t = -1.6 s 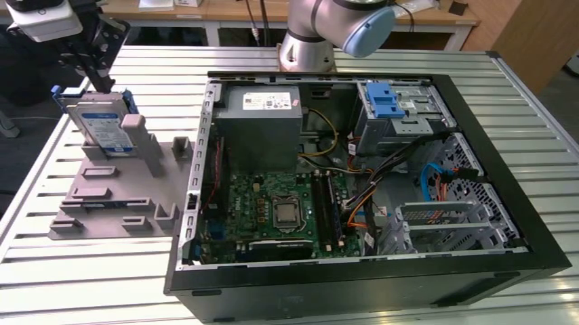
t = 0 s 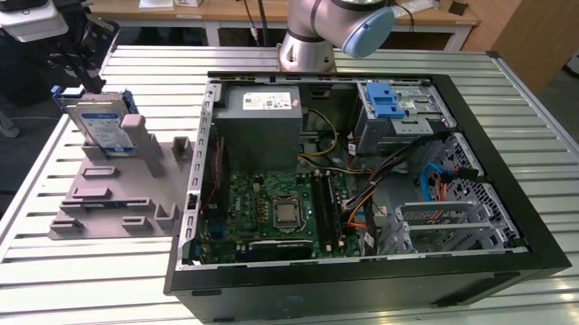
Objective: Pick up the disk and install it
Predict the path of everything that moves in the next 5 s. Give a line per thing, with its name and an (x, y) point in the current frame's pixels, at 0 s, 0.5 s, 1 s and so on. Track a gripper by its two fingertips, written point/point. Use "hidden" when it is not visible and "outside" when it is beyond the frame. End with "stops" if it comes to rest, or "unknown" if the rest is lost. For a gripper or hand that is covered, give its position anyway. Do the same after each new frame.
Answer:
gripper: (103, 93)/(102, 93) (100, 93)/(100, 93) (98, 93)/(97, 93) (96, 94)/(95, 93) (93, 94)/(93, 94) (91, 94)/(91, 94) (88, 94)/(87, 94) (80, 93)/(80, 93) (76, 90)/(76, 90) (76, 87)/(76, 87) (75, 84)/(75, 84)

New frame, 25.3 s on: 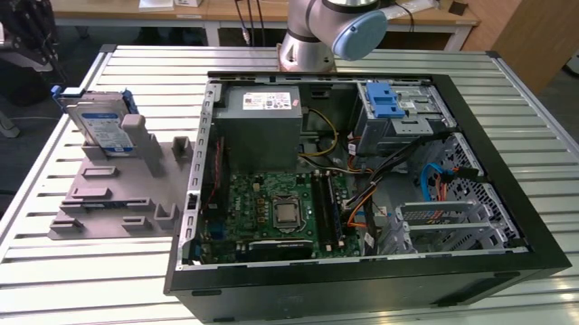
gripper: (62, 86)/(62, 86) (62, 86)/(62, 86) (62, 86)/(62, 86) (62, 86)/(62, 86) (63, 87)/(63, 87) (64, 88)/(64, 88) (67, 90)/(66, 90) (70, 87)/(69, 91) (71, 83)/(67, 95) (73, 81)/(66, 99) (75, 83)/(67, 103)

